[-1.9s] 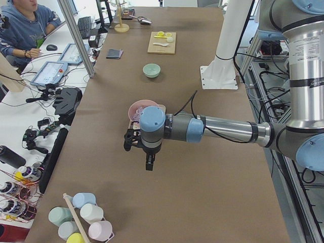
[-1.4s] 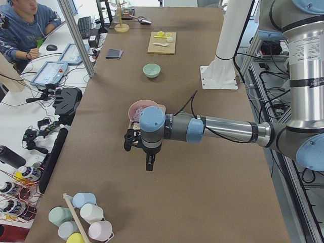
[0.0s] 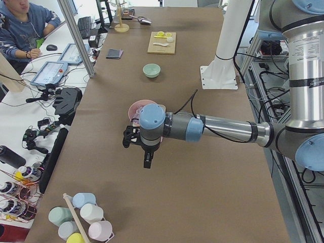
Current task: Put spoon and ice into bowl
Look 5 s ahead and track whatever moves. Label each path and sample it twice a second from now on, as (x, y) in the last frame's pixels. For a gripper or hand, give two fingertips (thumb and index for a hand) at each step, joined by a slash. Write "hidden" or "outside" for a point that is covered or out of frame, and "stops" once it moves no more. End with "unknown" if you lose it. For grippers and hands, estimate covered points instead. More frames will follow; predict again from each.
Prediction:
human hand on the left: (38, 50)/(40, 52) (39, 50)/(40, 52) (32, 40)/(35, 42) (22, 25)/(26, 25) (11, 10)/(17, 8) (7, 5)/(13, 1) (7, 7)/(13, 2) (14, 15)/(19, 13) (25, 27)/(29, 29) (34, 38)/(38, 43) (37, 41)/(41, 46)
robot's left gripper: (148, 165)/(151, 147) (146, 162)/(151, 144) (144, 157)/(149, 140) (138, 144)/(143, 128) (133, 125)/(137, 111) (131, 119)/(134, 105) (129, 118)/(133, 105) (129, 118)/(133, 105) (130, 118)/(133, 105) (129, 118)/(132, 105) (132, 114)/(133, 101)
robot's right gripper: (161, 4)/(159, 1) (161, 4)/(159, 2) (160, 6)/(157, 4) (158, 14)/(156, 11) (154, 27)/(154, 24) (154, 39)/(154, 36) (156, 45)/(156, 42) (157, 44)/(157, 42) (157, 44)/(157, 43) (156, 44)/(156, 43) (151, 46)/(151, 45)

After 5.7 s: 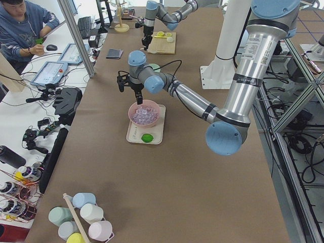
robot's left gripper: (140, 103)/(136, 91) (144, 104)/(139, 93) (146, 109)/(140, 100) (150, 111)/(143, 103) (151, 112)/(146, 104) (150, 112)/(145, 105) (149, 114)/(144, 107) (148, 114)/(145, 109) (146, 111)/(146, 111) (147, 112)/(145, 107) (148, 114)/(143, 106)
robot's right gripper: (144, 51)/(145, 51) (139, 57)/(140, 56) (139, 60)/(140, 59) (137, 59)/(140, 58) (137, 49)/(144, 47) (142, 38)/(147, 36) (145, 31)/(150, 29) (145, 30)/(150, 28) (145, 30)/(150, 28) (146, 27)/(150, 25) (148, 23)/(152, 20)

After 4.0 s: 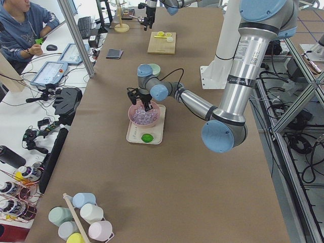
clear ice cube: (147, 113) (147, 113) (147, 113) (147, 113) (147, 112) (146, 99) (144, 86) (147, 74) hidden hidden hidden
robot's left gripper: (146, 111)/(146, 111) (147, 112)/(145, 107) (148, 114)/(143, 106) (148, 115)/(143, 108) (147, 115)/(144, 110) (145, 109)/(143, 106) (144, 86)/(142, 83) (147, 71)/(146, 69) (150, 67)/(150, 63) (147, 76)/(147, 66) (134, 94)/(138, 85)
robot's right gripper: (145, 30)/(150, 28) (146, 27)/(150, 25) (148, 23)/(152, 20) (149, 22)/(153, 20) (149, 22)/(153, 20) (149, 22)/(153, 20) (150, 18)/(154, 16) (155, 13)/(157, 10) (156, 13)/(159, 10) (157, 11)/(159, 8) (157, 8)/(158, 5)

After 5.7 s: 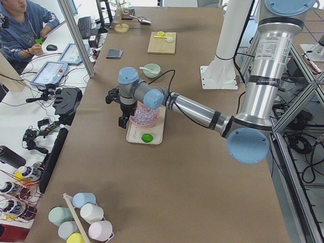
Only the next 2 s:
robot's left gripper: (124, 128)/(132, 116) (134, 153)/(142, 139) (147, 156)/(153, 140) (149, 161)/(154, 145) (149, 159)/(155, 143)

